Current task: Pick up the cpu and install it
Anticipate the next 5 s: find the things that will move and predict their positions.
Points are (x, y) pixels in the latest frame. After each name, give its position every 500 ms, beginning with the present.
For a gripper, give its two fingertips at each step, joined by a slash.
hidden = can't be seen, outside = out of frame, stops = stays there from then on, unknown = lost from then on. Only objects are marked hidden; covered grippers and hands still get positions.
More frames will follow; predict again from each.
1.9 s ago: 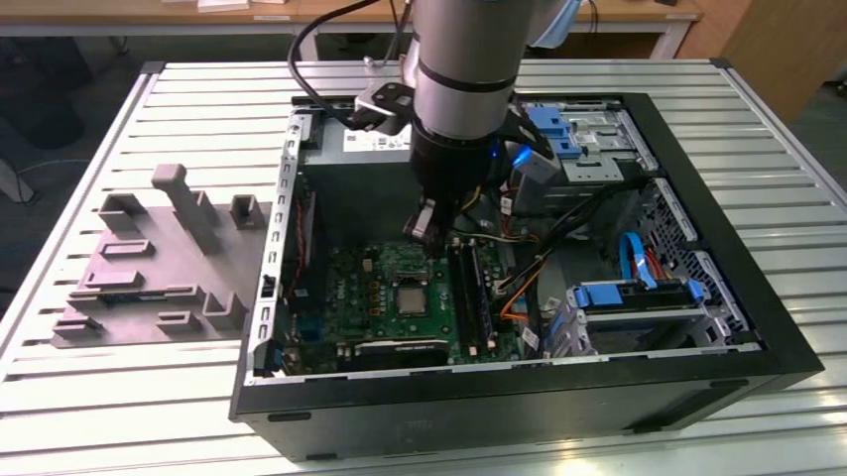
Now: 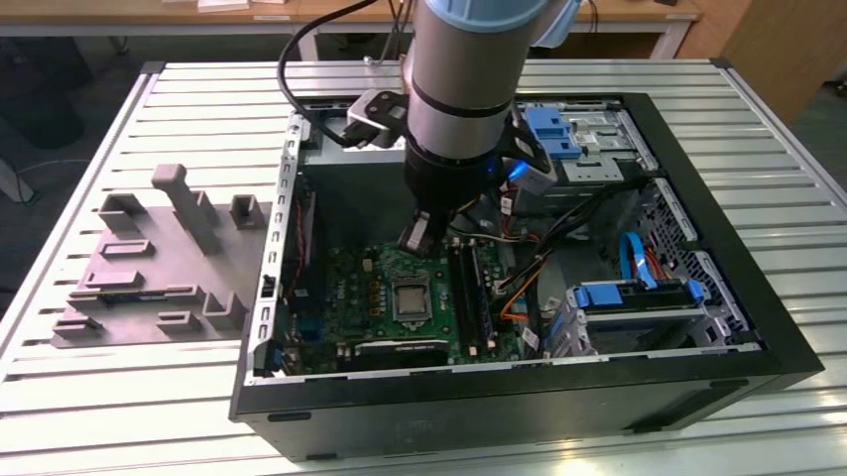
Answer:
gripper: (435, 259)/(434, 259) (434, 259)/(434, 259) (434, 259)/(434, 260) (434, 260)/(433, 260) (433, 255)/(433, 256) (437, 254)/(437, 254) (440, 252)/(439, 253) (440, 248)/(440, 249) (446, 247)/(446, 247) (455, 243)/(455, 243) (455, 243)/(455, 243)

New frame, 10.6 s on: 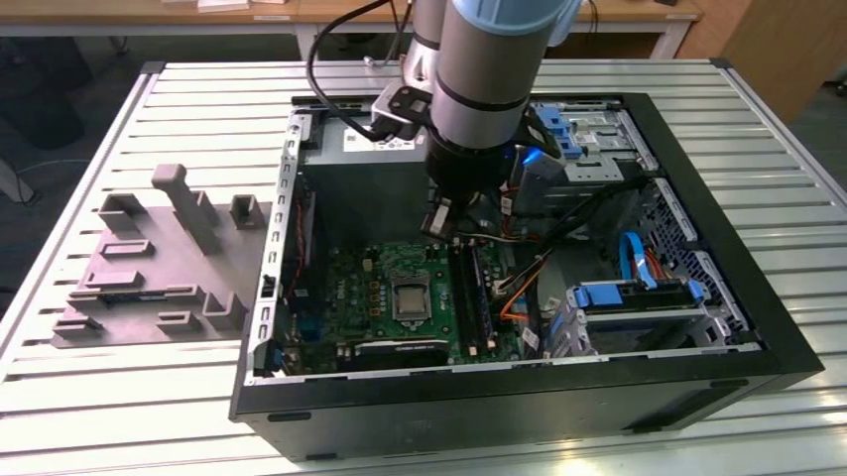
gripper: (449, 242)/(449, 242) (448, 245)/(448, 245) (445, 249)/(445, 250) (444, 252)/(444, 253) (444, 258)/(444, 258) (444, 260)/(444, 261) (444, 261)/(444, 261) (444, 261)/(444, 261) (445, 262)/(444, 262) stops

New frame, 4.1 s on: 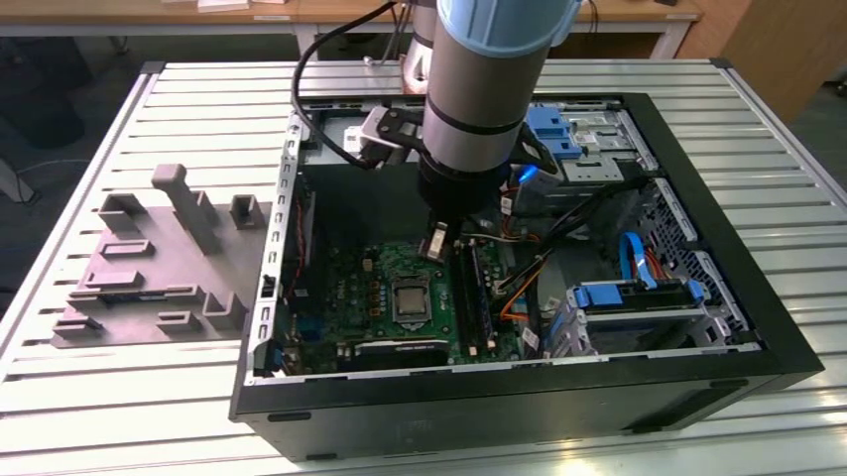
gripper: (444, 262)/(444, 263) (444, 264)/(444, 265) (443, 268)/(443, 269) (443, 270)/(443, 271) (443, 277)/(443, 278) (444, 280)/(444, 280) stops

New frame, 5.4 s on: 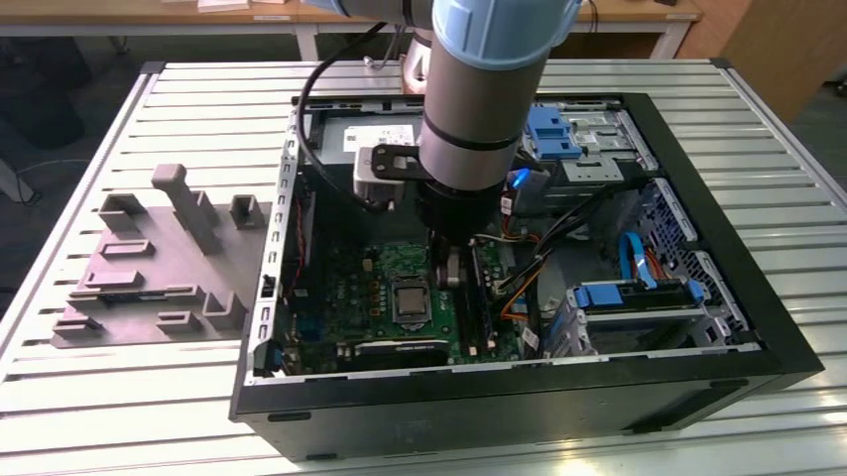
gripper: (444, 288)/(444, 289) (444, 292)/(444, 293) (445, 296)/(445, 297) (445, 303)/(445, 303) (446, 307)/(446, 307) (446, 308)/(446, 309) (447, 310)/(447, 310) (447, 312)/(447, 313) stops

